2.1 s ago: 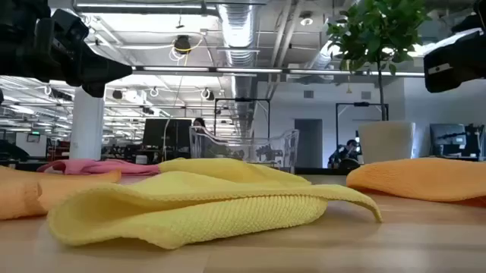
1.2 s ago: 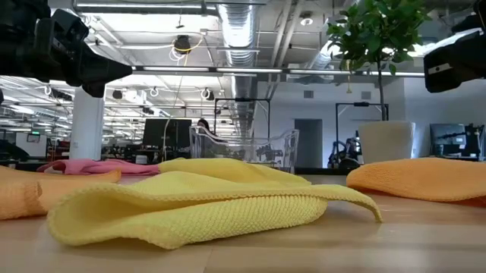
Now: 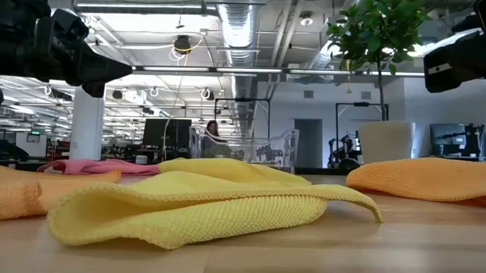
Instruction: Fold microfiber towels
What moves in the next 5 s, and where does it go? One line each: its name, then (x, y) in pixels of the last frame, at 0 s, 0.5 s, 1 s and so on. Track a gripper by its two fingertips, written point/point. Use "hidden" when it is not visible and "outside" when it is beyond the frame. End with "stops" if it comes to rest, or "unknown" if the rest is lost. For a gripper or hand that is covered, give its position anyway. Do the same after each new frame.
robot's left gripper: (132, 71)/(132, 71) (135, 61)/(135, 61) (144, 40)/(144, 40) (150, 39)/(150, 39) (131, 65)/(131, 65) (131, 85)/(131, 85) (135, 87)/(135, 87) (148, 94)/(148, 94) (152, 99)/(154, 96) stops
robot's right gripper: (448, 51)/(443, 53) (448, 51)/(443, 53) (448, 51)/(443, 53) (448, 51)/(443, 53) (446, 48)/(441, 49) (446, 45)/(441, 47) (406, 37)/(406, 37) (376, 54)/(376, 54) (351, 88)/(351, 95) (302, 117)/(311, 127) (282, 158)/(292, 164)

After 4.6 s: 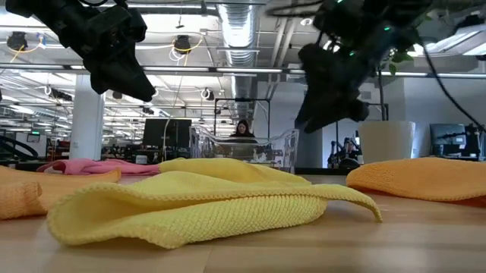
yellow microfiber towel: (209, 202) (209, 202) (209, 202) (209, 202) (209, 202) (210, 201) (211, 201) (211, 201) (211, 201) (212, 200) (222, 186)
robot's left gripper: (151, 100)/(153, 95) (149, 101)/(151, 95) (149, 101)/(151, 95) (149, 101)/(151, 95) (149, 101)/(151, 95) (148, 101)/(149, 95) (150, 125)/(153, 121) (175, 151)/(176, 155) (177, 160)/(179, 165) (176, 170)/(176, 170) (178, 136)/(178, 136)
robot's right gripper: (296, 126)/(305, 134) (283, 167)/(293, 171) (289, 167)/(299, 168) (291, 172)/(301, 173) (293, 180)/(302, 180) (293, 180)/(299, 180) (287, 166)/(287, 166) (284, 164)/(284, 164) (284, 164)/(284, 164) (285, 164)/(286, 164) (288, 132)/(288, 132)

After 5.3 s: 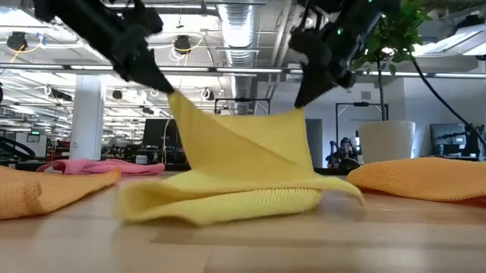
yellow microfiber towel: (235, 169) (249, 119) (255, 94) (258, 86) (245, 92) (257, 88) (255, 86) (258, 101) (250, 132) (237, 153) (240, 154)
robot's left gripper: (173, 92)/(173, 92) (175, 23)/(175, 23) outside outside outside outside outside (156, 9)/(156, 9) (108, 67)/(108, 67) (117, 106)/(117, 106) (157, 106)/(157, 106)
robot's right gripper: (297, 105)/(297, 105) (308, 53)/(308, 53) (314, 20)/(314, 20) (320, 15)/(320, 15) (329, 3)/(329, 4) outside outside (358, 14)/(357, 14) (366, 91)/(366, 91) (341, 112)/(341, 112) (325, 121)/(326, 120)

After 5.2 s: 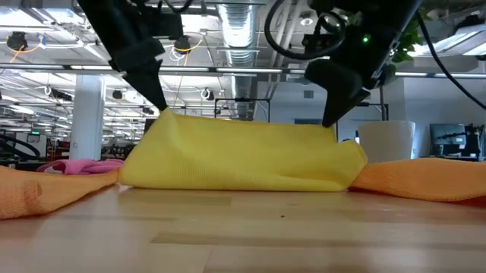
yellow microfiber towel: (241, 155) (239, 159) (239, 171) (240, 177) (240, 177) (240, 177) (246, 177) (247, 175) (258, 171) (276, 169) (292, 168)
robot's left gripper: (164, 109)/(164, 109) (168, 115)/(168, 115) (168, 116)/(171, 119) (154, 117)/(151, 117) (145, 134)/(136, 135) (138, 163)/(128, 169) (145, 191)/(138, 198) (140, 166)/(140, 166) (209, 135)/(209, 135) (263, 133)/(263, 133) (323, 130)/(323, 130)
robot's right gripper: (325, 125)/(326, 125) (325, 131)/(326, 130) (321, 135)/(328, 131) (327, 142)/(328, 139) (328, 134)/(324, 132) (325, 130)/(322, 129) (322, 129)/(320, 129) (314, 132)/(314, 131) (322, 112)/(322, 112) (330, 88)/(329, 90) (344, 90)/(341, 92)

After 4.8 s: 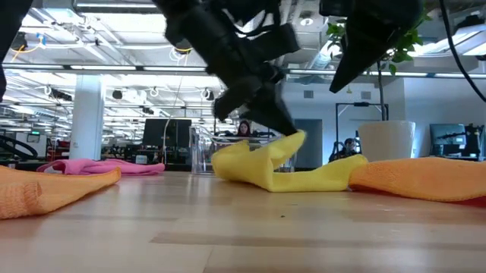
yellow microfiber towel: (287, 168) (298, 169) (297, 169) (298, 170) stops
robot's left gripper: (299, 136)/(299, 136) (331, 134)/(331, 134) (330, 133)/(329, 136) (316, 126)/(315, 132) (252, 146)/(246, 152) (242, 145)/(239, 149) (238, 146)/(233, 150) (250, 138)/(249, 144) (235, 157)/(241, 156) (240, 162)/(246, 160) (238, 161)/(244, 162)
robot's right gripper: (335, 89)/(333, 91) (353, 79)/(350, 82) (356, 75)/(353, 79) (357, 76)/(354, 79) (357, 76)/(354, 79) (357, 89)/(348, 91) (349, 119)/(336, 116) (345, 118)/(333, 115) stops

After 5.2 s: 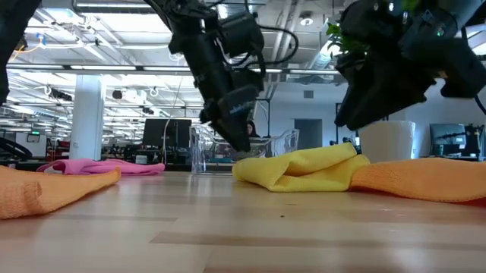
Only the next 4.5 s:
yellow microfiber towel: (301, 170) (301, 171) (307, 166) (310, 166) (313, 167) (314, 167) (314, 167) (314, 167) (312, 169) (309, 172)
robot's left gripper: (242, 151)/(248, 151) (242, 134)/(248, 133) (241, 135)/(246, 134) (239, 136)/(244, 135) (236, 139)/(242, 136) (239, 150)/(248, 145) (245, 162)/(257, 154) (246, 167)/(258, 161) stops
robot's right gripper: (349, 130)/(337, 125) (340, 161)/(330, 151) (348, 143)/(347, 142) (358, 144)/(354, 143) (360, 147)/(350, 142) (354, 118)/(337, 114) (358, 113)/(340, 110) (355, 112)/(337, 110) (332, 145)/(312, 132) (329, 195)/(311, 172)

